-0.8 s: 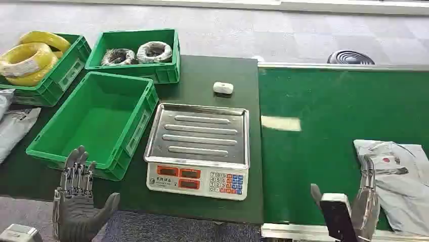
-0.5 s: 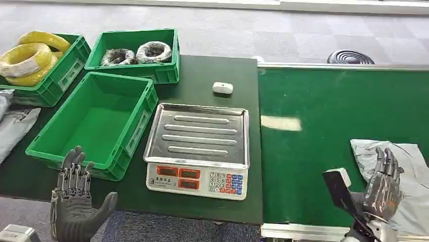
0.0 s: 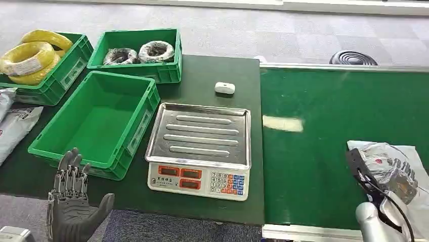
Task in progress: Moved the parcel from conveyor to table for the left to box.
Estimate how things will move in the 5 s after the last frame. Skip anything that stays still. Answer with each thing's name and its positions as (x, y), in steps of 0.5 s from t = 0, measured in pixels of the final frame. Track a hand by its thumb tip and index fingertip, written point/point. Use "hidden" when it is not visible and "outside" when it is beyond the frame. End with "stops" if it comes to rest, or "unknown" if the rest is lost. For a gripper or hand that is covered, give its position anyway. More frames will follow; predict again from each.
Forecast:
grey plastic mailer parcel: (393, 186) (399, 185) (396, 173) (352, 116) (265, 100) (225, 116) (212, 133) (212, 136) (219, 140) (225, 143) (207, 129)
left robot hand: (111, 195)/(88, 165) (114, 198)/(91, 168) (115, 201)/(93, 170) (121, 201)/(99, 166) (136, 195)/(117, 155) (143, 189)/(127, 146) (137, 180)/(117, 142) (155, 181)/(129, 138) (180, 175)/(180, 136) (202, 170)/(221, 137) (183, 148)/(185, 122)
right robot hand: (364, 175)/(387, 160) (379, 183)/(402, 174) (390, 179)/(406, 172) (353, 131)/(366, 114) (270, 116)/(279, 89) (227, 132)/(234, 102) (216, 159)/(222, 106) (220, 164)/(226, 112) (230, 165)/(241, 115) (237, 167)/(252, 116) (234, 159)/(256, 115)

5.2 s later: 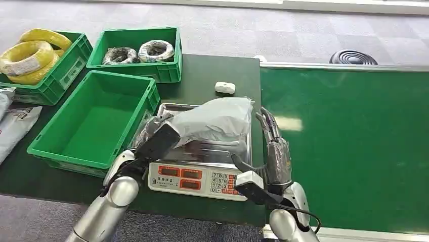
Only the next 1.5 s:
grey plastic mailer parcel: (200, 124) (121, 68) (84, 125) (83, 129)
left robot hand: (176, 138)/(170, 116) (105, 85)/(94, 75) (71, 122)/(52, 114) (51, 112)/(18, 94)
right robot hand: (233, 156)/(257, 114) (238, 169)/(262, 128) (229, 179)/(247, 137) (231, 190)/(248, 149)

